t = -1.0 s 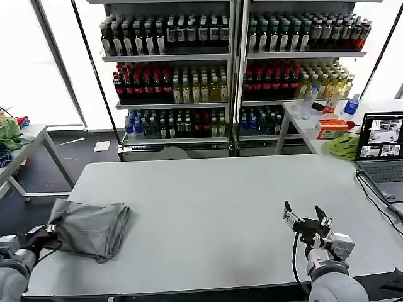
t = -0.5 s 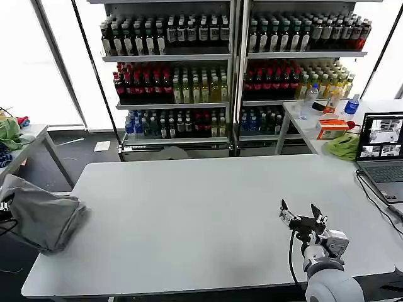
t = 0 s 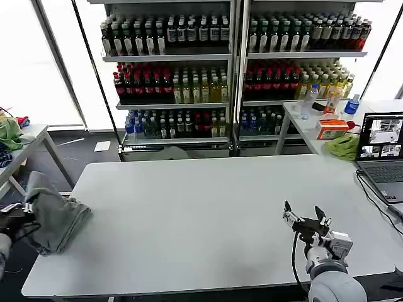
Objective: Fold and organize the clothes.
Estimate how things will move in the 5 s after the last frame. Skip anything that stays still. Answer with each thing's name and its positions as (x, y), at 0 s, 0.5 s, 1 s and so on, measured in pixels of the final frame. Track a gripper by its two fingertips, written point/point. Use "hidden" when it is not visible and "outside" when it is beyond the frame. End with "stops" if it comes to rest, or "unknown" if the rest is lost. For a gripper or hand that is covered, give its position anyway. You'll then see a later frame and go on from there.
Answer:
folded grey polo shirt: (55, 218) (108, 217) (160, 219) (183, 219) (196, 224) (196, 224) (196, 224) (196, 224) (197, 224) (207, 220) (227, 213)
robot's left gripper: (32, 193)/(32, 193) (131, 205)/(131, 205) (184, 210)/(184, 210) (198, 198)/(218, 205) (209, 192)/(229, 199) (161, 186)/(182, 190) (120, 184)/(143, 185) (110, 187)/(133, 188) (108, 189)/(132, 189) (108, 191)/(132, 192) (110, 192)/(134, 192)
robot's right gripper: (287, 202)/(312, 206) (290, 208)/(315, 212) (293, 210)/(319, 215) (290, 209)/(315, 213) (281, 208)/(304, 212) (248, 206)/(269, 210) (223, 211)/(242, 215) (215, 214)/(230, 218) (227, 217)/(227, 217) (236, 208)/(236, 208) (249, 199)/(268, 200)

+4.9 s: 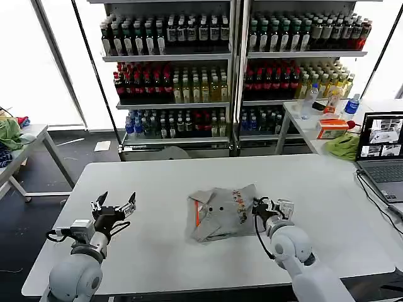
folded grey polo shirt: (225, 213) (231, 213) (237, 212) stops
robot's left gripper: (110, 191)/(134, 191) (112, 193)/(135, 193) (110, 197)/(134, 196) (108, 201)/(132, 200) (108, 202)/(132, 201) (108, 202)/(132, 200) (103, 193)/(127, 191) (101, 189)/(126, 186) (104, 188)/(129, 187) stops
robot's right gripper: (252, 200)/(257, 200) (261, 188)/(282, 188) (234, 174)/(254, 170) (221, 188)/(240, 181) (224, 198)/(242, 192) (228, 191)/(247, 185) (260, 168)/(283, 165) (283, 169)/(308, 167) (290, 170)/(315, 169) stops

